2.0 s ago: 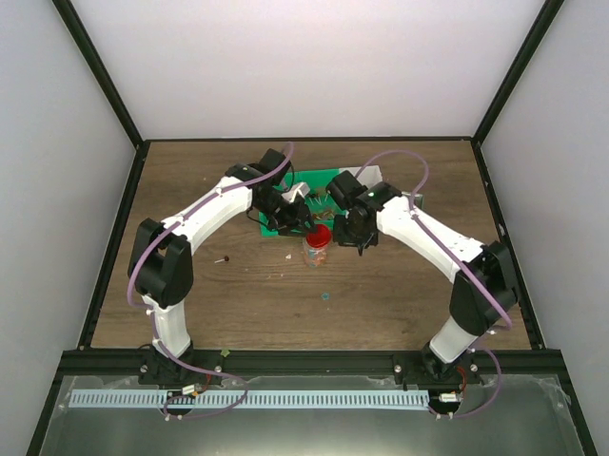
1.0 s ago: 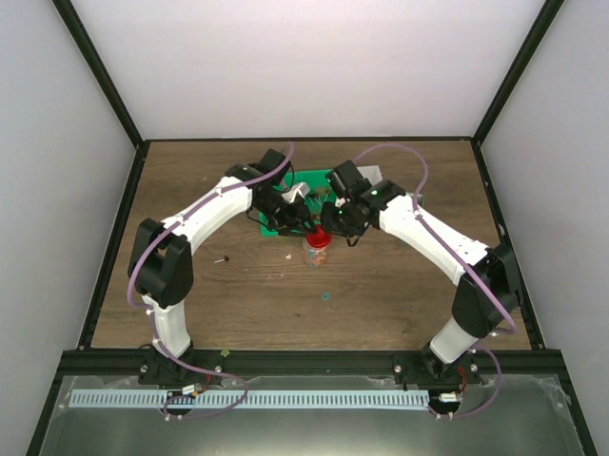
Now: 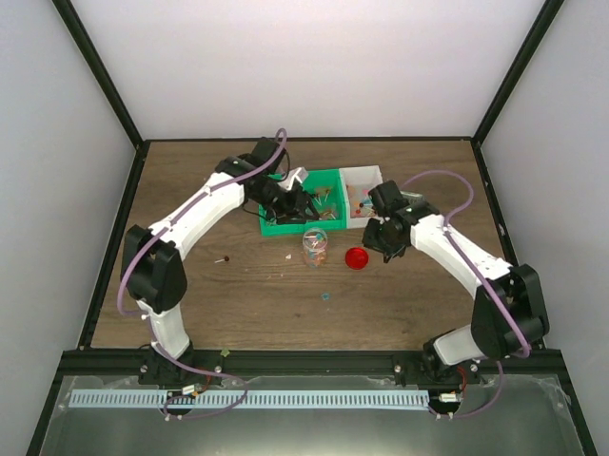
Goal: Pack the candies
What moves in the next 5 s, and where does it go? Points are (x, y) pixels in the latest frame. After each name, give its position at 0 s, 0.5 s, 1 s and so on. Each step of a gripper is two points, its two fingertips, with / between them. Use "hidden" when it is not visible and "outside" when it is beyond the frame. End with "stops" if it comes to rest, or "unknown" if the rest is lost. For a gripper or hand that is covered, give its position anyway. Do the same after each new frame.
red jar lid: (356, 257) (356, 257) (356, 257) (355, 253) (352, 235) (336, 196) (329, 197) (325, 198) (323, 196) stops
robot's left gripper: (306, 222)/(318, 219) (293, 216)/(321, 210) (286, 214)/(315, 207) (277, 214)/(304, 205) (273, 207)/(297, 193) (288, 198)/(300, 181) (296, 203)/(299, 181) (312, 210)/(306, 185) (318, 209)/(309, 183) (322, 206)/(312, 183) (325, 207)/(316, 184)
robot's right gripper: (369, 242)/(380, 246) (366, 252)/(376, 254) (366, 256)/(373, 257) (367, 257)/(368, 257) (367, 238)/(367, 238) (345, 198)/(345, 198) (337, 198)/(337, 198) (331, 199)/(331, 199) (328, 197)/(328, 197) (324, 198)/(324, 198) (323, 196)/(323, 196)

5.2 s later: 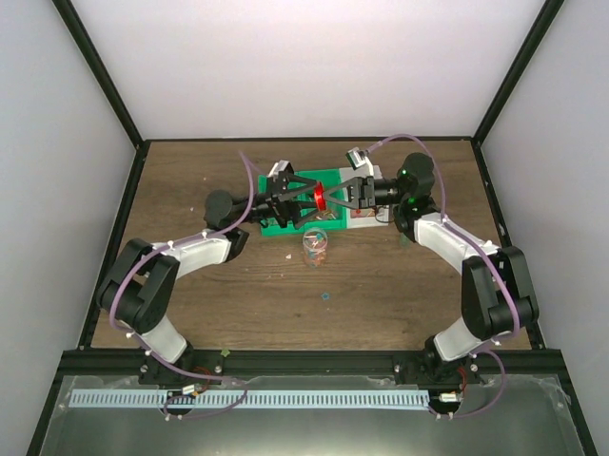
red jar lid: (320, 196) (320, 196) (320, 197) (320, 193) (315, 197) (313, 208) (314, 228) (310, 240) (313, 242) stops
robot's left gripper: (325, 206)/(316, 184) (325, 206)/(317, 187) (325, 206)/(317, 188) (324, 202)/(318, 183) (319, 187)/(327, 172) (303, 211)/(323, 204) (301, 231)/(325, 233) (298, 237)/(322, 242) (301, 238)/(324, 244) stops
robot's right gripper: (323, 196)/(323, 196) (322, 197)/(322, 197) (322, 195)/(322, 196) (355, 185)/(354, 187) (356, 188)/(355, 191) (355, 190)/(354, 192) (354, 192)/(354, 194) (354, 192)/(355, 195) (355, 189)/(355, 192) (354, 207)/(357, 210) (339, 233)/(342, 236)

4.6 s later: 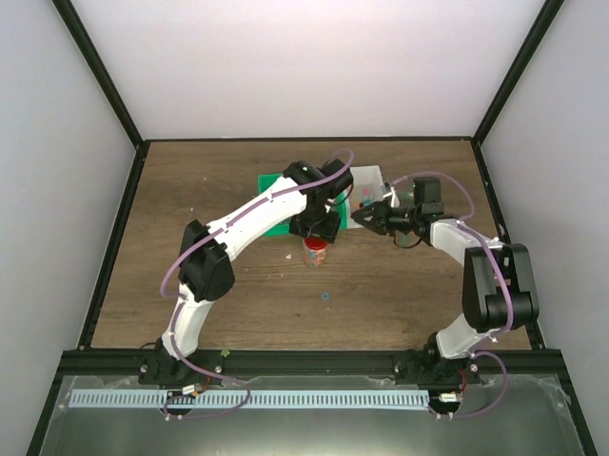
robot's left gripper: (305, 235)/(328, 241) (303, 235)/(326, 241) (303, 235)/(326, 241) (300, 235)/(324, 241) (297, 236)/(323, 242) (296, 236)/(325, 243) (297, 234)/(326, 242) (269, 213)/(302, 215) (240, 240)/(270, 230) stops
robot's right gripper: (352, 215)/(354, 218) (338, 235)/(341, 238) (332, 240)/(335, 243) (326, 242)/(329, 245) (326, 241)/(330, 244) (327, 242)/(331, 245) (338, 235)/(342, 238) (347, 215)/(350, 217) (312, 216)/(312, 216) (311, 228)/(311, 228) (310, 230)/(310, 230)

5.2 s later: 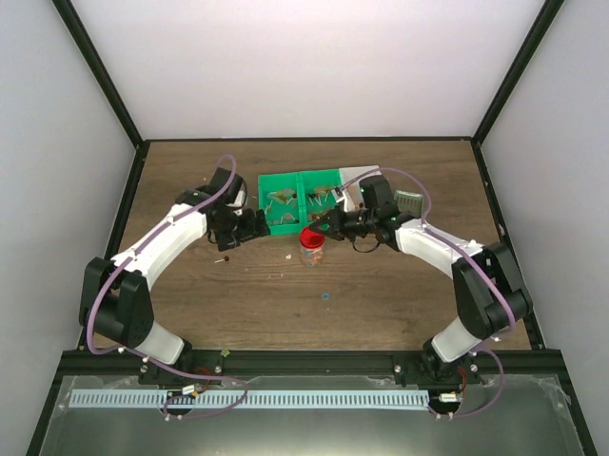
robot's left gripper: (241, 243)/(270, 233) (241, 248)/(271, 237) (246, 236)/(273, 229) (248, 243)/(273, 236) (267, 249)/(293, 256) (277, 258)/(299, 278) (302, 241)/(322, 264) (305, 237)/(325, 259) (309, 236)/(326, 253) stops
robot's right gripper: (310, 228)/(310, 228) (311, 238)/(311, 238) (309, 205)/(310, 206) (311, 234)/(312, 234) (320, 195)/(331, 198) (323, 204)/(341, 207) (322, 210)/(341, 212) (323, 208)/(338, 211) (326, 208)/(337, 210) (325, 215)/(332, 217) (318, 227)/(322, 227)

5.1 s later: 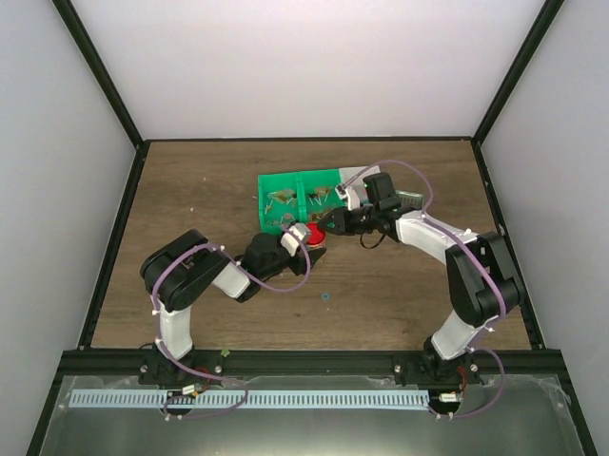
robot's right gripper: (317, 226)/(321, 226) (319, 225)/(322, 225) (322, 229)/(328, 229) (322, 220)/(327, 220) (322, 220)/(322, 220) (326, 227)/(326, 227) (332, 250)/(333, 250) (317, 221)/(320, 222) (310, 223)/(313, 223) (312, 229)/(315, 229) (316, 230)/(316, 230)

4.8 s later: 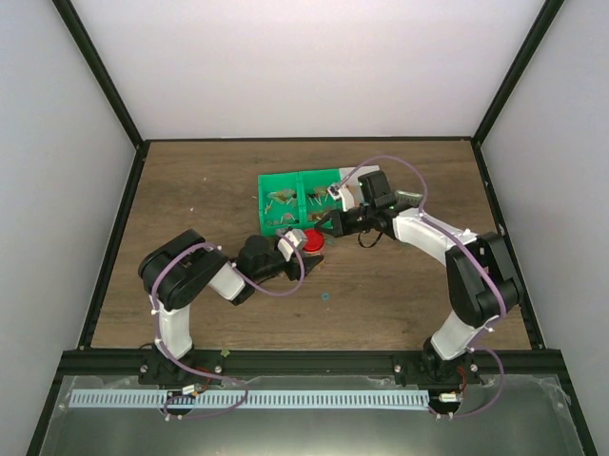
red jar lid: (312, 240) (317, 240) (320, 237) (316, 226) (314, 232) (313, 233) (312, 234) (313, 236) (311, 231) (306, 235) (306, 235)
clear jar of candies: (312, 250) (316, 250) (318, 247) (316, 237) (314, 242) (312, 243) (312, 244) (312, 245) (310, 242) (306, 245) (306, 245)
robot's left gripper: (311, 241)/(323, 257) (315, 241)/(326, 257) (319, 240)/(330, 256) (314, 230)/(327, 244) (311, 234)/(323, 250) (310, 234)/(322, 250) (309, 235)/(322, 250) (310, 236)/(323, 251) (308, 233)/(322, 248) (304, 237)/(318, 252) (304, 237)/(317, 252)
robot's right gripper: (315, 229)/(315, 229) (320, 232)/(320, 232) (328, 235)/(328, 235) (332, 270)/(332, 270) (323, 228)/(328, 227) (316, 222)/(320, 222) (314, 225)/(315, 224) (320, 229)/(321, 229) (322, 281)/(322, 281) (319, 216)/(324, 216) (305, 224)/(309, 223)

